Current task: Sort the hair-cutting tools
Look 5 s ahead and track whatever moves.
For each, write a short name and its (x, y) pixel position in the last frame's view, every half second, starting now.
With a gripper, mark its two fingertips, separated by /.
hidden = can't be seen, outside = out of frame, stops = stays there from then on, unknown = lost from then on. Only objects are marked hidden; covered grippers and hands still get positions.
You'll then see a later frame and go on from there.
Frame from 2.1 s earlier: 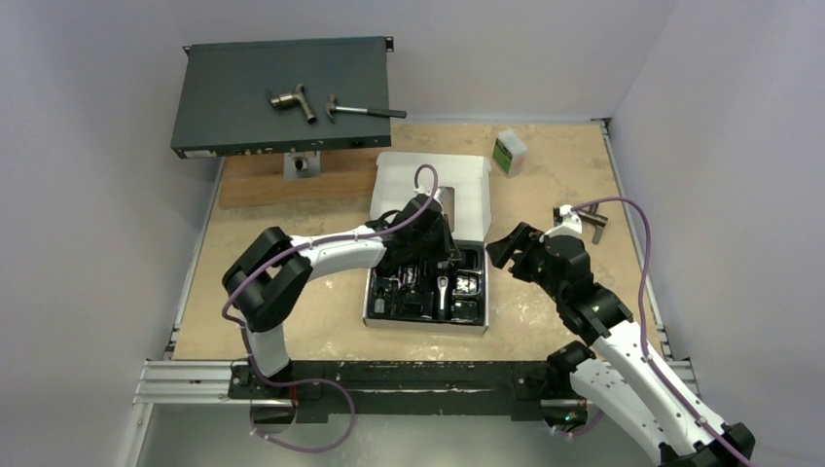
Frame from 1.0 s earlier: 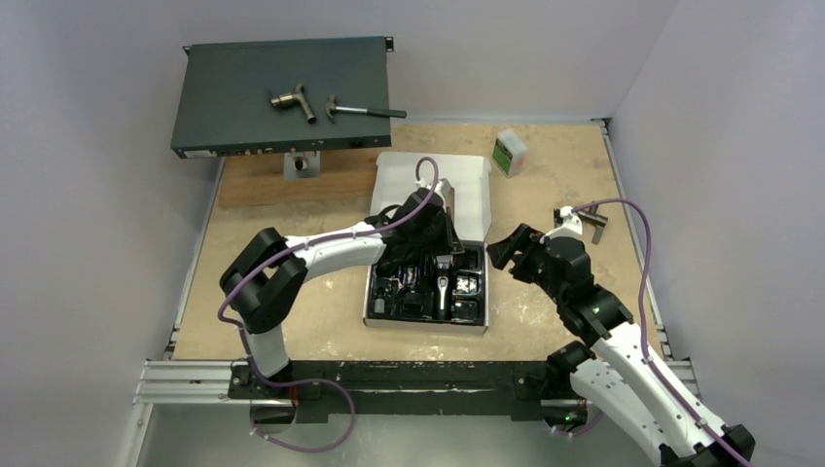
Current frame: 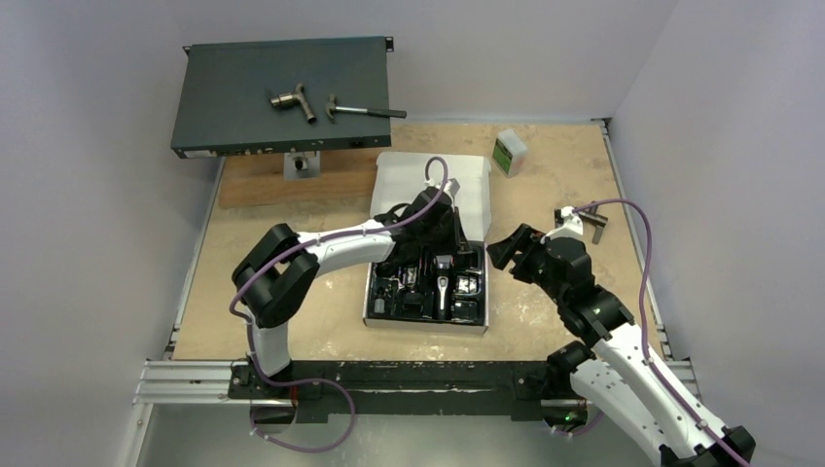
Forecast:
robot's left gripper: (469, 249)/(470, 249) (465, 258)/(466, 258) (466, 252)/(467, 252) (382, 232)/(396, 231) (272, 294)/(303, 266) (259, 306)/(280, 270) (272, 310)/(289, 277) (280, 308)/(289, 290) (288, 304)/(292, 297) (269, 301)/(288, 265) (275, 310)/(275, 271)
robot's right gripper: (489, 246)/(513, 255) (489, 246)/(513, 255) (490, 247)/(514, 256) (487, 257)/(511, 265) (482, 254)/(505, 262) (476, 258)/(499, 265) (476, 258)/(499, 263) (476, 253)/(500, 258) stops

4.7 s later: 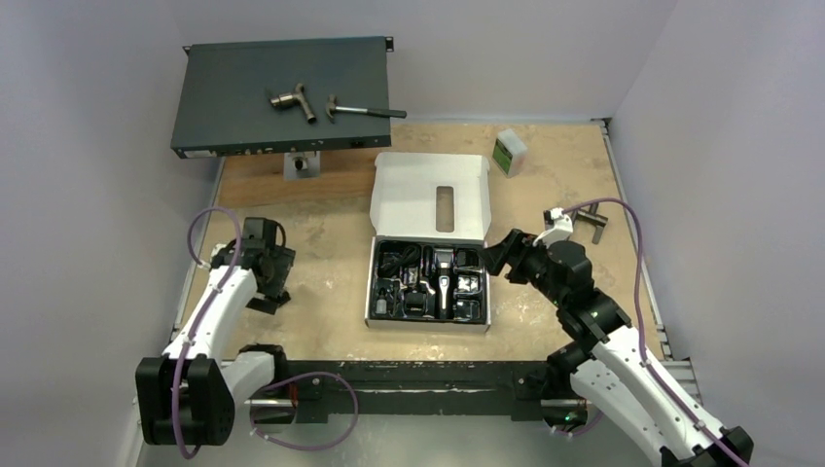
robot's left gripper: (274, 304)/(288, 266) (273, 309)/(268, 272) (279, 314)/(272, 283) (280, 309)/(277, 295) (274, 299)/(273, 281) (291, 292)/(303, 277) (328, 281)/(346, 279) (377, 274)/(390, 287) (424, 257)/(429, 277) (470, 271)/(466, 290) (471, 272)/(467, 291)
robot's right gripper: (479, 251)/(503, 255) (477, 254)/(502, 256) (476, 256)/(501, 257) (476, 257)/(501, 258) (476, 257)/(502, 258) (478, 255)/(504, 256) (479, 254)/(505, 256) (481, 253)/(506, 255) (481, 252)/(506, 256) (492, 256)/(515, 265) (500, 256)/(525, 270)

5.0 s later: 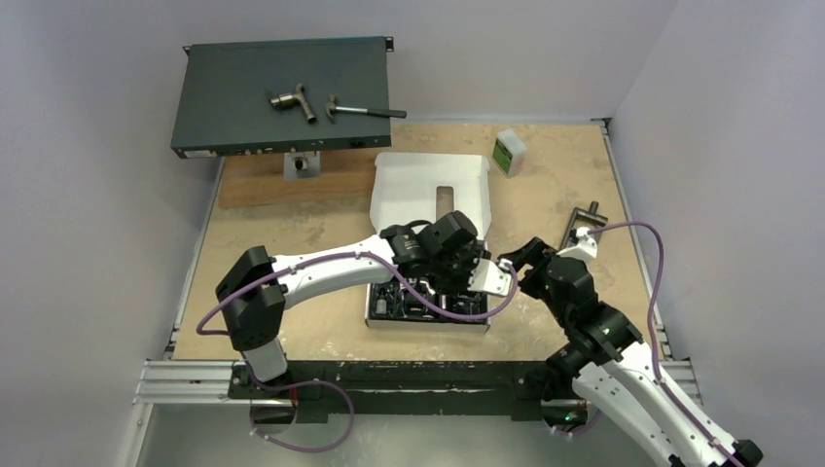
robot's left gripper: (471, 272)/(467, 290) (470, 264)/(466, 282) (464, 270)/(458, 287) (467, 270)/(462, 287) (466, 272)/(461, 289) (464, 274)/(460, 291) (467, 269)/(460, 294) (466, 260)/(459, 297) (435, 228)/(454, 264) (408, 248)/(441, 266) (388, 258)/(422, 271)
robot's right gripper: (500, 256)/(525, 270) (503, 259)/(526, 278) (505, 260)/(529, 280) (510, 258)/(534, 277) (512, 257)/(536, 277) (513, 256)/(536, 277) (515, 255)/(539, 276) (515, 253)/(538, 273) (502, 258)/(526, 273) (475, 276)/(477, 276) (466, 286)/(467, 286)

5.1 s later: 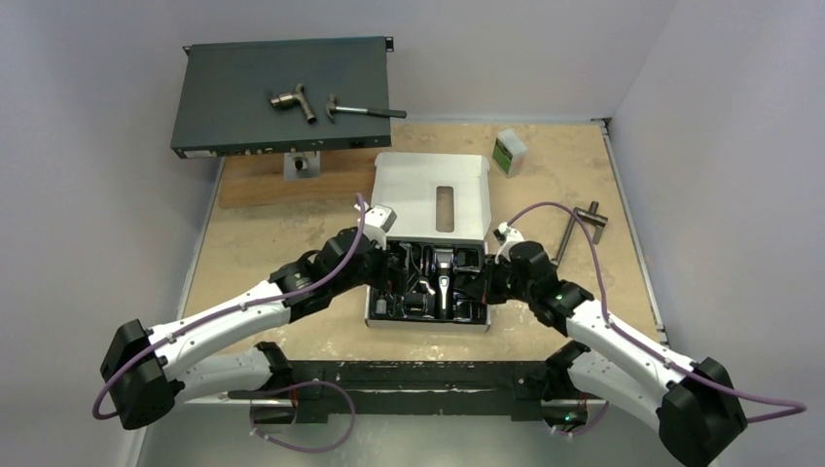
robot's left gripper: (386, 260)/(420, 273) (382, 263)/(415, 276) (378, 266)/(411, 279) (377, 267)/(410, 280) (377, 270)/(410, 283) (379, 270)/(411, 284) (379, 273)/(411, 287) stops
robot's right gripper: (466, 289)/(467, 289) (466, 287)/(467, 287) (469, 286)/(471, 286) (473, 280)/(477, 280) (458, 267)/(482, 267) (459, 270)/(483, 269) (461, 269)/(482, 268) (467, 263)/(480, 262) (480, 255)/(482, 255) (480, 253)/(482, 253) (476, 260)/(478, 260)

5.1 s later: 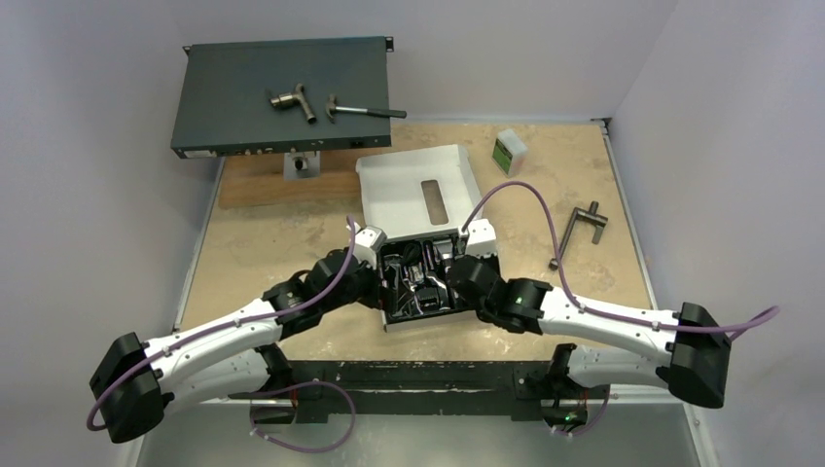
white hair clipper kit box with black tray: (429, 237) (429, 237) (429, 237) (429, 237) (424, 238) (407, 237) stops
robot's left gripper: (381, 279)/(412, 292) (382, 279)/(412, 291) (377, 283)/(409, 292) (356, 289)/(392, 292) (342, 283)/(376, 283) (325, 290)/(356, 286) stops
robot's right gripper: (474, 260)/(477, 260) (474, 261)/(476, 260) (467, 261)/(469, 261) (464, 260)/(467, 260) (462, 259)/(464, 258) (453, 259)/(455, 259) (447, 267)/(449, 267) (452, 273)/(454, 272) (445, 276)/(447, 275) (429, 279)/(445, 273) (427, 269)/(452, 262)

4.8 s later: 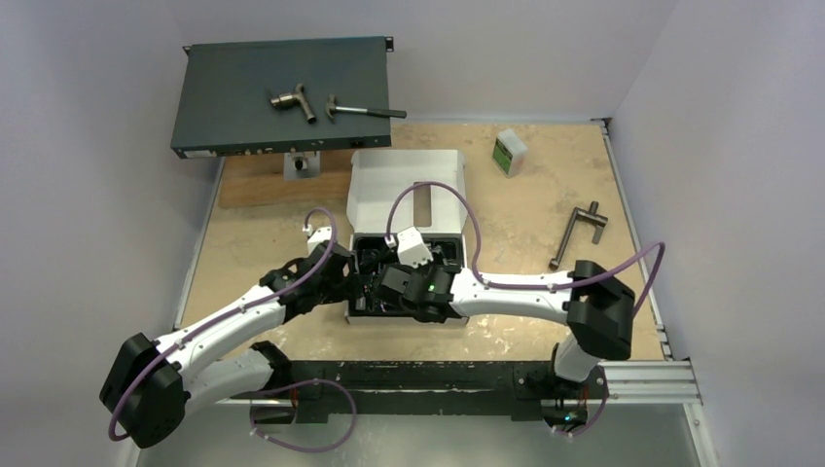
robot's right gripper: (422, 282)/(445, 272) (432, 261)/(449, 257) (432, 267)/(439, 265) (439, 265)/(447, 263) (445, 258)/(450, 256) (444, 270)/(446, 269) (444, 266)/(446, 265) (447, 263)/(449, 263) (443, 265)/(445, 265) (444, 272)/(446, 272) (441, 273)/(443, 272)

